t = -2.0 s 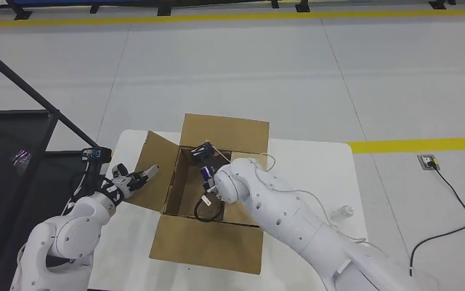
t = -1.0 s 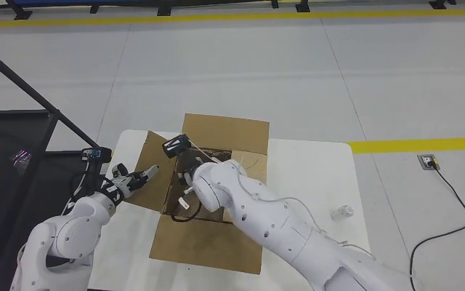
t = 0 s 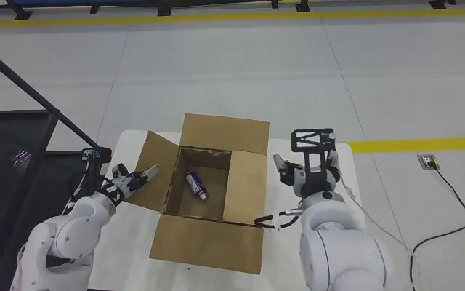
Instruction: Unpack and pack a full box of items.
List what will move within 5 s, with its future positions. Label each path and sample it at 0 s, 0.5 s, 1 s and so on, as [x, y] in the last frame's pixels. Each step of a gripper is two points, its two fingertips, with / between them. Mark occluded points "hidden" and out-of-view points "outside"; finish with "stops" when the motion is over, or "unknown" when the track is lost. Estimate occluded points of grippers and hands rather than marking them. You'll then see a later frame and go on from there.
purple labelled bottle: [196, 185] [196, 185] [196, 185] [196, 185] [196, 185] [196, 185] [196, 185] [196, 185] [200, 183] hidden [207, 180]
clear bottle with white cap: hidden [342, 213] [342, 213] [331, 202] [303, 175] [286, 159] hidden hidden hidden hidden [230, 182]
robot's left gripper: [123, 169]/[160, 167] [123, 169]/[160, 167] [123, 169]/[160, 167] [123, 169]/[160, 167] [123, 169]/[160, 167] [98, 172]/[131, 160] [90, 174]/[122, 159] [100, 172]/[133, 162] [111, 171]/[147, 168] [125, 171]/[162, 174] [153, 170]/[192, 179]
robot's right gripper: [271, 157]/[333, 155] [340, 203]/[394, 221] [333, 202]/[374, 217] [332, 206]/[359, 215] [339, 177]/[348, 178] [247, 157]/[255, 154] [210, 166]/[217, 161] [211, 187]/[221, 179] [191, 193]/[225, 165] [194, 164]/[244, 142] [226, 152]/[273, 144]

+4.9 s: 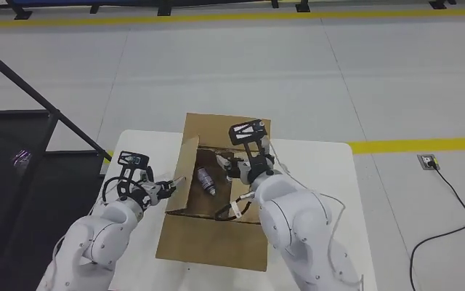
robot's left gripper: [149, 171]/[187, 179] [162, 169]/[202, 177] [163, 167]/[204, 173] [149, 161]/[190, 163] [127, 174]/[165, 177] [124, 182]/[161, 190] [120, 187]/[158, 198] [119, 211]/[150, 238] [133, 215]/[155, 229] [139, 220]/[154, 234] [157, 243]/[161, 252]
robot's right gripper: [215, 159]/[264, 146] [261, 123]/[297, 130] [251, 125]/[277, 131] [251, 129]/[266, 131] [255, 127]/[265, 124] [248, 141]/[261, 133] [241, 145]/[256, 133] [236, 150]/[253, 136] stops

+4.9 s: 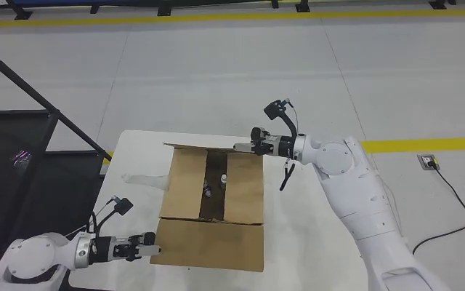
robot's left gripper: [156, 242]/[160, 251] [160, 241]/[161, 249] [160, 225]/[146, 226] [163, 213]/[152, 209] [177, 202]/[175, 202] [185, 194]/[192, 193] [184, 188]/[191, 185] [182, 185]/[189, 181] [177, 180]/[182, 174] [160, 176]/[157, 167] [156, 175]/[151, 161]
robot's right gripper: [235, 148]/[253, 135] [235, 148]/[254, 136] [238, 154]/[256, 142] [235, 156]/[255, 147] [230, 147]/[252, 154] [229, 154]/[249, 161] [229, 167]/[247, 173] [235, 169]/[246, 174] [237, 170]/[245, 178] stops

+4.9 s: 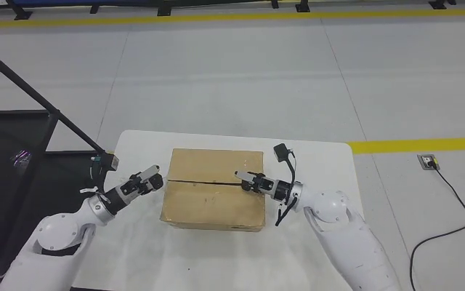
clear packing tape strip: [146, 180] [144, 182] [140, 180] [137, 177] [132, 167] [125, 154] [144, 151] [180, 147] [206, 179] [209, 188] [209, 188]
robot's left gripper: [160, 176]/[157, 166] [139, 196]/[130, 173] [153, 196]/[146, 170] [154, 176]/[138, 154] [137, 163]/[117, 150] [144, 160]/[128, 151] [159, 162]/[151, 155] [175, 160]/[173, 151] [187, 164]/[190, 156] [161, 156]/[151, 149] [154, 158]/[141, 149]
robot's right gripper: [236, 173]/[244, 180] [237, 173]/[244, 180] [236, 173]/[244, 180] [236, 173]/[244, 180] [236, 173]/[244, 180] [236, 174]/[245, 180] [240, 180]/[248, 181] [248, 187]/[254, 186] [251, 187]/[256, 187] [253, 184]/[258, 187] [251, 190]/[263, 197]

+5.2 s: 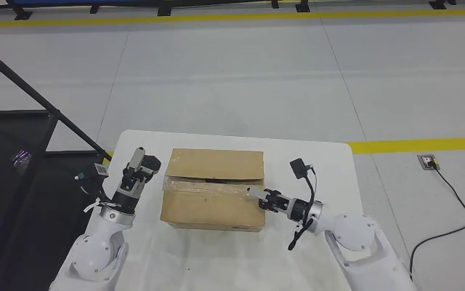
clear packing tape strip: [209, 188] [209, 188] [209, 188] [209, 188] [207, 187] [205, 186] [198, 183] [192, 180] [190, 178] [184, 175] [180, 174]
robot's left gripper: [153, 158]/[140, 149] [152, 158]/[138, 149] [151, 158]/[138, 149] [152, 159]/[139, 150] [143, 160]/[127, 151] [146, 165]/[133, 154] [157, 173]/[150, 164] [163, 174]/[157, 163] [156, 173]/[139, 158] [165, 180]/[151, 167] [165, 179]/[151, 165]
robot's right gripper: [249, 189]/[262, 197] [239, 190]/[255, 196] [242, 187]/[250, 193] [238, 187]/[251, 195] [240, 188]/[243, 189] [229, 179]/[229, 179] [211, 174]/[211, 174] [203, 171]/[203, 171] [203, 163]/[204, 163] [191, 163]/[191, 162] [180, 168]/[180, 167]

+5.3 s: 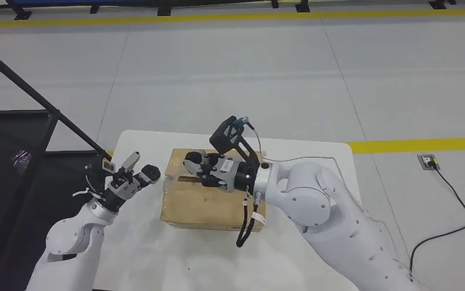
clear packing tape strip: [181, 172] [186, 166] [193, 167] [195, 170] [199, 173] [205, 176] [208, 179] [210, 182] [211, 184] stops
robot's left gripper: [158, 169]/[136, 153] [171, 167]/[156, 147] [169, 167]/[155, 146] [170, 167]/[158, 146] [165, 165]/[148, 144] [166, 167]/[147, 149] [177, 174]/[166, 156] [181, 175]/[173, 156] stops
robot's right gripper: [184, 162]/[184, 162] [192, 154]/[192, 153] [209, 155]/[209, 155] [210, 156]/[210, 156] [224, 155]/[224, 155] [238, 162]/[239, 162] [246, 167]/[246, 167] [251, 175]/[251, 175] [247, 177]/[258, 174] [253, 163]/[272, 160] [224, 172]/[225, 172]

